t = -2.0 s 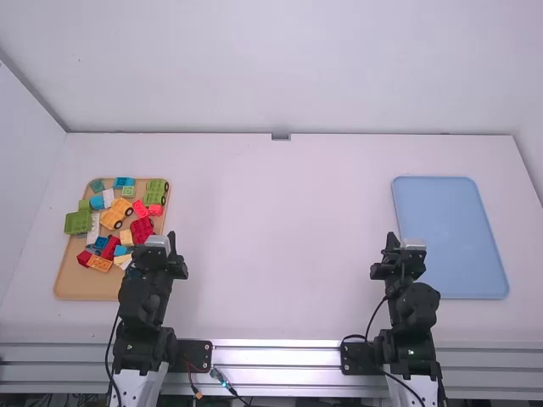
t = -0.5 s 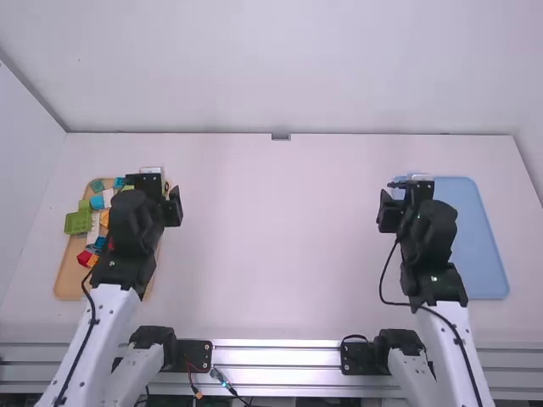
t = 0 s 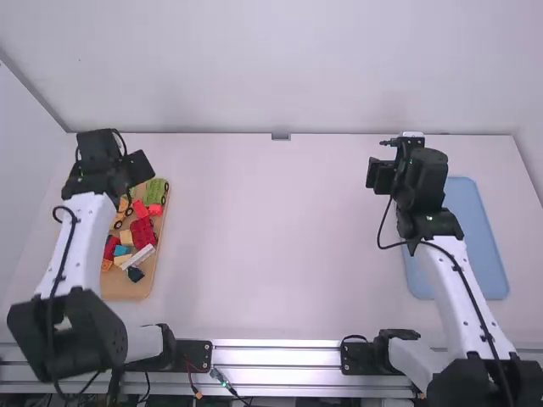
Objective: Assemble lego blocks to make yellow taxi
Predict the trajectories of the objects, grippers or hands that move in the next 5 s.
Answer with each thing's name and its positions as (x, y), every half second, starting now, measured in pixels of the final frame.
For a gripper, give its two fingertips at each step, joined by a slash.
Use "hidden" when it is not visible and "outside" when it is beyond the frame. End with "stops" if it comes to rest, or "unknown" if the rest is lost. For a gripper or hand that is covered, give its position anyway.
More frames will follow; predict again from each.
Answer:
orange wheeled car base: (116, 214) (116, 214) (116, 214) (116, 214) (116, 214) (116, 214) (116, 214) (139, 215) (198, 219) (257, 222) (280, 237)
robot's left gripper: (114, 177)/(144, 164) (76, 198)/(112, 189) (87, 198)/(117, 208) (99, 203)/(122, 217) (105, 212)/(125, 223) (103, 213)/(123, 224) (107, 218)/(120, 225) (99, 207)/(115, 212) (150, 178)/(163, 189) (250, 206)/(251, 223) (276, 232)/(275, 250)
robot's right gripper: (370, 159)/(405, 158) (353, 146)/(391, 143) (350, 145)/(389, 141) (348, 145)/(387, 141) (348, 145)/(387, 141) (349, 145)/(387, 141) (349, 145)/(387, 142) (349, 145)/(387, 141) (348, 148)/(386, 144) stops

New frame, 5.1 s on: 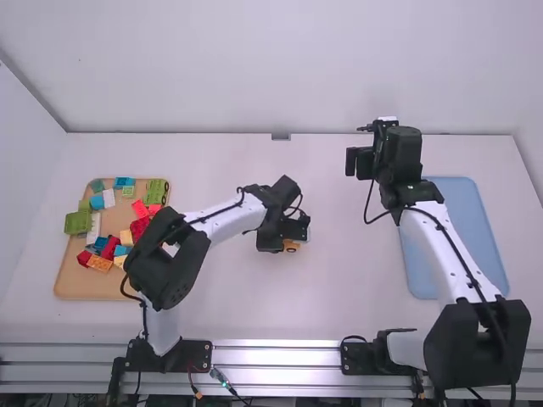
robot's left gripper: (276, 232)/(275, 249) (275, 232)/(274, 250) (269, 228)/(270, 259) (256, 198)/(261, 229) (148, 198)/(179, 197) (108, 241)/(131, 229) (116, 235)/(133, 230) (115, 238)/(131, 233) (120, 236)/(133, 232) (121, 237)/(133, 233) (120, 244)/(132, 240)

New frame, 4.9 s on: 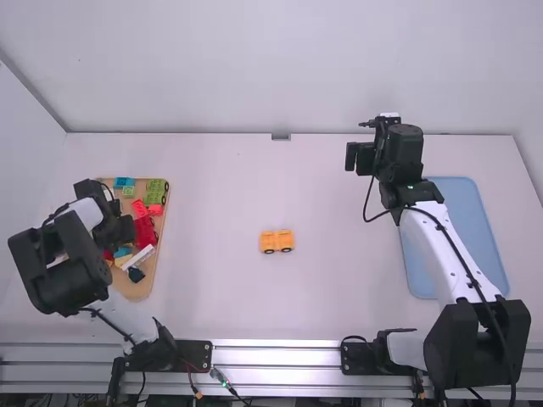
pale yellow square brick: (127, 240) (127, 241) (126, 242) (124, 236) hidden (238, 220) (243, 238) (243, 249) (244, 259) stops
robot's left gripper: (120, 243)/(132, 239) (120, 243)/(133, 240) (123, 247)/(135, 244) (124, 247)/(133, 245) (146, 216)/(154, 216) (229, 220)/(232, 228) (236, 238)/(236, 246) (240, 227)/(237, 256) (245, 221)/(237, 252) (246, 228)/(246, 257) (244, 232)/(253, 257)

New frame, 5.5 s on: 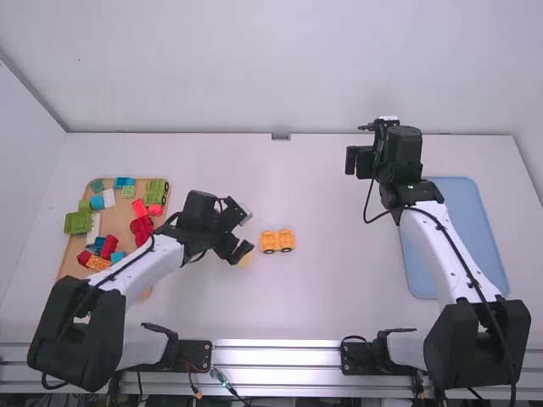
pale yellow square brick: (245, 258) (245, 258) (245, 258) hidden hidden hidden hidden (237, 246) stops
robot's left gripper: (231, 224)/(252, 247) (225, 238)/(249, 253) (230, 248)/(251, 260) (235, 249)/(251, 258) (235, 252)/(248, 259) (238, 252)/(245, 259) (231, 239)/(234, 247) (236, 242)/(237, 250) (238, 226)/(240, 256) (240, 222)/(240, 252) (237, 228)/(237, 257)

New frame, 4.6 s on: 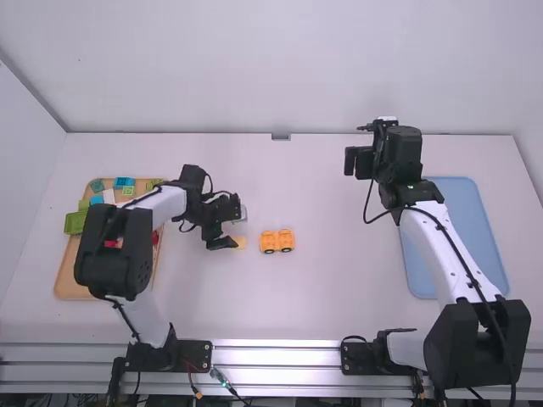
pale yellow square brick: (238, 242) (238, 242) (238, 242) (237, 242) (237, 242) (237, 241) (238, 239) (243, 237) (253, 232) (269, 235) (271, 235)
robot's left gripper: (237, 217)/(238, 246) (238, 226)/(238, 256) (243, 231)/(244, 262) (234, 227)/(237, 258) (237, 229)/(239, 250) (237, 234)/(238, 249) (238, 236)/(238, 246) (238, 235)/(239, 244) (249, 229)/(249, 239) (270, 231)/(270, 241) (269, 231)/(270, 241)
robot's right gripper: (346, 150)/(384, 147) (344, 152)/(382, 147) (309, 192)/(327, 164) (301, 215)/(310, 185) (301, 220)/(308, 188) (301, 220)/(308, 189) (301, 223)/(307, 192) (290, 243)/(295, 211) (284, 251)/(287, 220) (280, 255)/(280, 224) (279, 255)/(278, 226)

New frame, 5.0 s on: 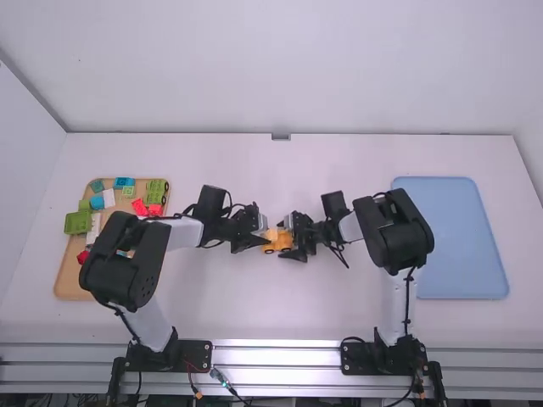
robot's left gripper: (269, 231)/(270, 241) (266, 234)/(268, 243) (266, 231)/(268, 240) (264, 228)/(265, 237) (265, 227)/(266, 236) (263, 223)/(266, 241) (262, 216)/(265, 234) (265, 220)/(266, 239) (265, 226)/(266, 238) stops
robot's right gripper: (279, 255)/(278, 226) (276, 248)/(275, 231) (274, 247)/(274, 229) stops

